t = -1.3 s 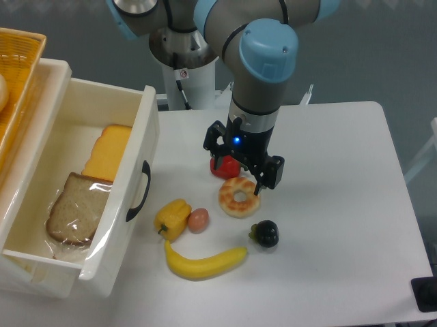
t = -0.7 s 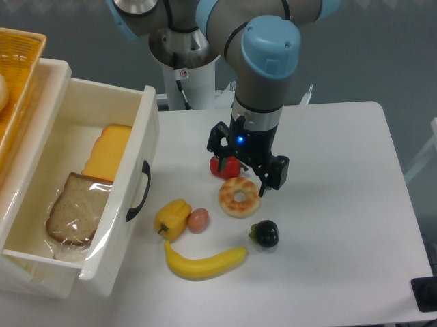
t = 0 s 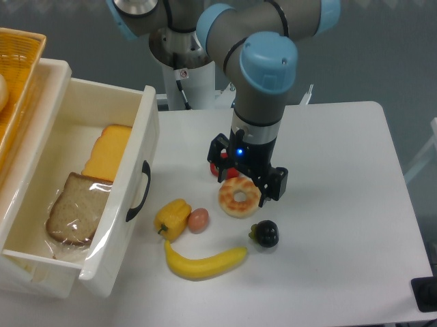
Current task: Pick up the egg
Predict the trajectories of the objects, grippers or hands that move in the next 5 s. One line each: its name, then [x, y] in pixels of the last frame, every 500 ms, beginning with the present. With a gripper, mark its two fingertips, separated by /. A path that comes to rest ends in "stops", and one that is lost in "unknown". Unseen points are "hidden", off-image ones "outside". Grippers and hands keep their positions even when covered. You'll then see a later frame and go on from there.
gripper: [260, 203]/[223, 180] [250, 211]/[215, 188] [242, 219]/[213, 193] [219, 226]/[194, 199] [217, 230]/[193, 202] [217, 231]/[195, 203] [215, 230]/[194, 202] [214, 230]/[194, 202] [214, 233]/[195, 207] [216, 239]/[197, 213] [216, 237]/[197, 211]

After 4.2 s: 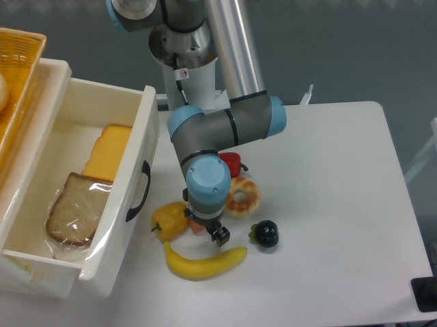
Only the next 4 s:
brown egg: [199, 223] [200, 225] [201, 226] [202, 228] [207, 231] [215, 231] [225, 225] [233, 217] [237, 212]
gripper: [215, 236]/[196, 210] [216, 239]/[198, 213] [216, 236]/[197, 211] [212, 231]/[202, 218] [211, 229]/[207, 223] [219, 238]/[214, 232] [235, 228]/[231, 221] [240, 220]/[236, 213] [243, 216]/[239, 209]

